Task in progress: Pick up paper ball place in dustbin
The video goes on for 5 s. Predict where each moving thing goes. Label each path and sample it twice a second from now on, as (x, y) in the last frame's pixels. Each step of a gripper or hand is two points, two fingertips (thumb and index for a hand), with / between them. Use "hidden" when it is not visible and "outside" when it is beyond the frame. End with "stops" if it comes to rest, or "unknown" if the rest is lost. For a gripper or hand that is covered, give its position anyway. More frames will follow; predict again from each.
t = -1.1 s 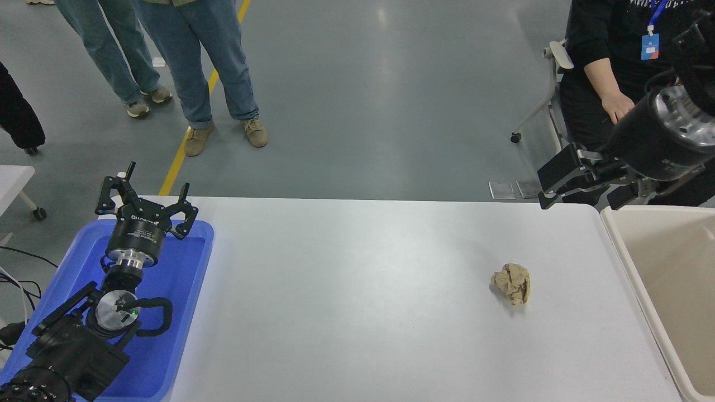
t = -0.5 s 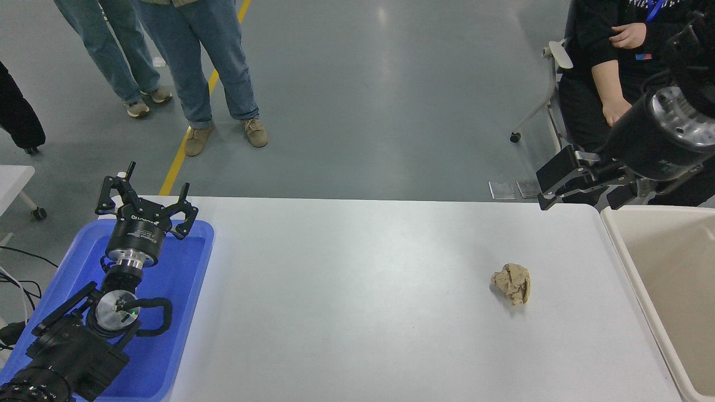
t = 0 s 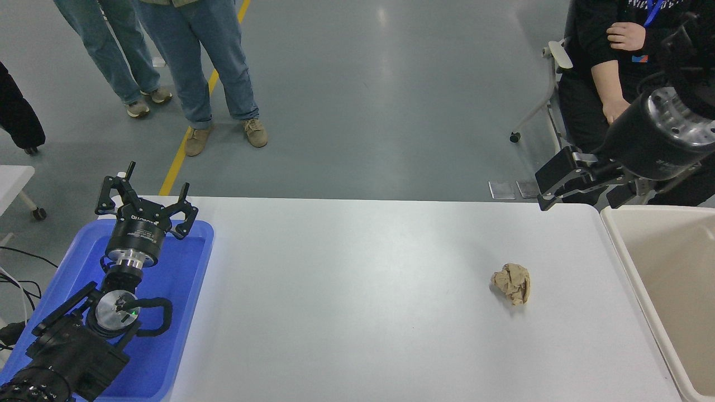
crumpled brown paper ball: (512, 284) (512, 284) (512, 284) (512, 284) (512, 284) (512, 284) (512, 284) (515, 280) (525, 261) (562, 217) (611, 164)
right hand: (613, 23)/(607, 31) (615, 27)/(599, 34) (610, 31)/(596, 38) (611, 32)/(593, 42) stops
robot's right gripper: (545, 203)/(610, 202) (544, 205)/(608, 203) (547, 197)/(611, 197) (546, 192)/(608, 192) (527, 191)/(577, 195) (509, 237)/(553, 244) (502, 263)/(544, 271) (515, 281)/(518, 282) (521, 261)/(521, 261) (559, 221)/(559, 221) (615, 149)/(615, 149)

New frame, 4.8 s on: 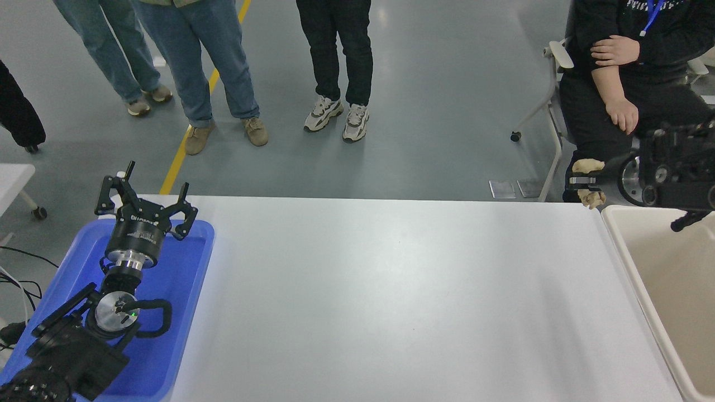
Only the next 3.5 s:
crumpled brown paper ball: (589, 182) (643, 140) hidden hidden hidden hidden hidden hidden
left hand: (637, 122)/(630, 134) (637, 120)/(630, 133) (637, 121)/(631, 134) (636, 122)/(629, 134) (637, 122)/(630, 134) (637, 122)/(630, 134) (596, 93)/(588, 101) (572, 76)/(563, 82)
right hand: (610, 36)/(593, 44) (610, 36)/(593, 44) (610, 35)/(593, 43) (609, 36)/(592, 44) (609, 35)/(592, 44) (609, 37)/(593, 44) (656, 79)/(665, 91) (685, 105)/(708, 119)
robot's right gripper: (591, 174)/(591, 174) (635, 140)/(635, 140) outside outside outside outside outside (659, 196)/(661, 239)

